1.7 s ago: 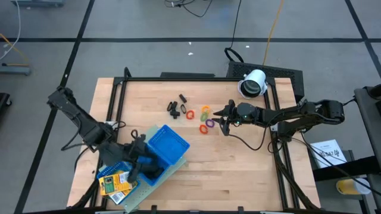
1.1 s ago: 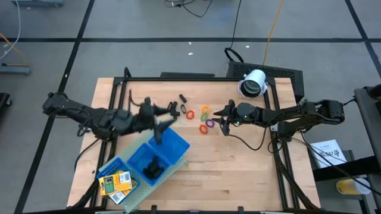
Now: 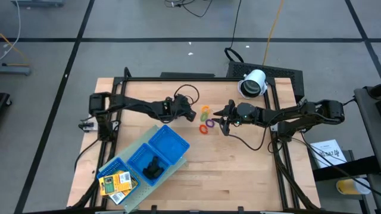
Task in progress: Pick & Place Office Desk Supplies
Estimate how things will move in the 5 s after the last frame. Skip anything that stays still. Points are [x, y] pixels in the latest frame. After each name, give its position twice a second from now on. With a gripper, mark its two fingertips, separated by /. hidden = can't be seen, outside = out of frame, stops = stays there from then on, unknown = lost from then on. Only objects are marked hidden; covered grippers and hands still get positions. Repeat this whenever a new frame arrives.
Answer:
black hair tie: hidden hidden hidden hidden hidden [188, 122] [165, 159] [162, 166] [160, 170] hidden [158, 168]
robot's left gripper: [184, 104]/[190, 107] [182, 109]/[188, 111] [183, 110]/[186, 111] [191, 109]/[191, 109] [195, 103]/[196, 104] [192, 123]/[192, 123] [164, 163]/[163, 166] [158, 170]/[157, 173] [159, 163]/[160, 168] [158, 160]/[158, 168] [172, 126]/[173, 135]

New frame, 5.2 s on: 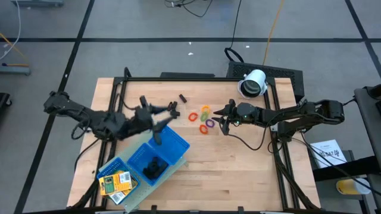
small black clip: [174, 106] [174, 106] hidden hidden hidden hidden hidden hidden hidden [184, 97] [172, 107]
robot's left gripper: [172, 107]/[176, 116] [180, 88]/[186, 93] [175, 96]/[180, 98] [174, 102]/[179, 104] [172, 102]/[178, 104] [171, 103]/[177, 105] [174, 103]/[175, 104] [179, 102]/[180, 102] [189, 101]/[189, 101] [185, 96]/[185, 96] [171, 104]/[171, 105]

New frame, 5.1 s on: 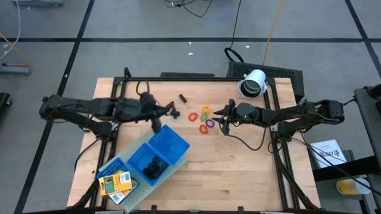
small black clip: [169, 109] [163, 146] hidden hidden hidden [143, 162] stops
robot's left gripper: [170, 109]/[170, 109] [162, 144]/[162, 145] [149, 157]/[149, 158] [149, 158]/[149, 159] [147, 155]/[149, 160] [153, 148]/[154, 155] [164, 120]/[167, 129] [169, 98]/[175, 106] [177, 89]/[184, 93] [176, 94]/[182, 97] [166, 99]/[172, 102]

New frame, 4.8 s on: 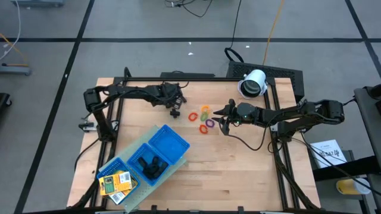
small black oblong clip: hidden hidden hidden hidden hidden [175, 95] [166, 139] [159, 162] [158, 167] [155, 167] [153, 167]
robot's left gripper: [165, 97]/[172, 100] [166, 101]/[172, 104] [165, 104]/[171, 106] [168, 105]/[169, 106] [171, 99]/[173, 100] [173, 97]/[174, 97] [167, 135]/[166, 137] [152, 165]/[151, 168] [159, 165]/[159, 169] [158, 167]/[155, 176] [170, 128]/[171, 139]

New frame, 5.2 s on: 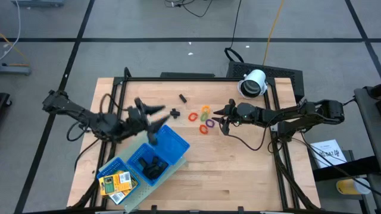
small black rectangular clip: [175, 114] [175, 114] [175, 114] [175, 114] hidden hidden hidden hidden hidden hidden [188, 104]
small black rectangular clip: [174, 114] [174, 114] [174, 114] [174, 114] [174, 114] hidden hidden hidden hidden hidden [185, 117]
robot's left gripper: [167, 107]/[171, 116] [174, 86]/[180, 92] [182, 92]/[188, 95] [174, 102]/[180, 105] [171, 107]/[177, 109] [171, 108]/[177, 110] [173, 108]/[176, 109] [182, 104]/[183, 104] [186, 103]/[186, 103] [185, 104]/[186, 104] [188, 98]/[189, 98]

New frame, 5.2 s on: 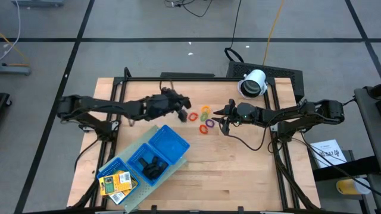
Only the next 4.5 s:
small black rectangular clip: [188, 104] [171, 140] [158, 166] [157, 169] [154, 163] [150, 161] stops
robot's left gripper: [189, 98]/[189, 98] [177, 132]/[176, 133] [161, 162]/[160, 165] [157, 170]/[155, 173] [161, 152]/[160, 157] [169, 132]/[169, 138] [176, 96]/[179, 100] [189, 91]/[193, 95] [186, 88]/[195, 94] [181, 97]/[190, 99]

